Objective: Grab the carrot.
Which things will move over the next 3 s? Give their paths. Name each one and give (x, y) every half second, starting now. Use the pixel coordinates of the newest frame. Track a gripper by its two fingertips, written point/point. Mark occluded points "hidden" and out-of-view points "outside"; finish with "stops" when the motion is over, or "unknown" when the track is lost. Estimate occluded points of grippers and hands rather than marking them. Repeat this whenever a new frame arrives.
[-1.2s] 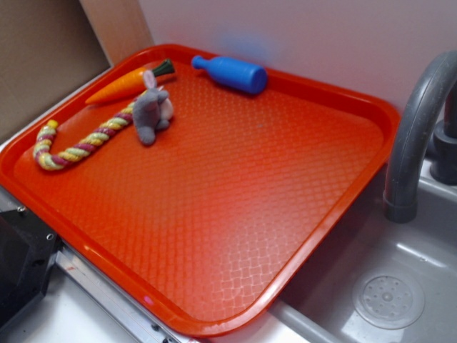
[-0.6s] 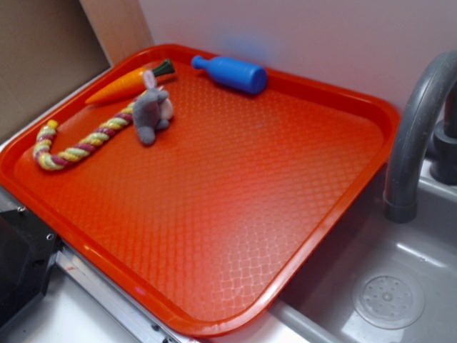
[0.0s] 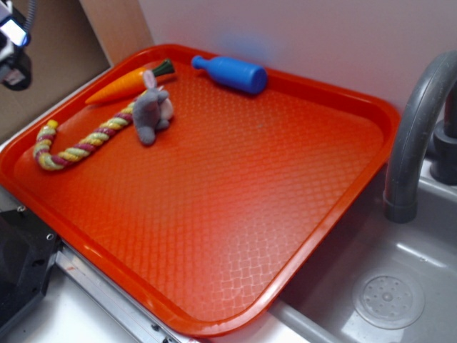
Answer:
orange toy carrot: (129, 83) (129, 83) (129, 83) (130, 84) (112, 78) (63, 51) (29, 15)
robot's right gripper: (33, 38)/(36, 70) (78, 44)/(87, 76) (116, 58)/(124, 86) (142, 74)/(142, 101) (134, 81)/(136, 101) (66, 34)/(83, 55) outside

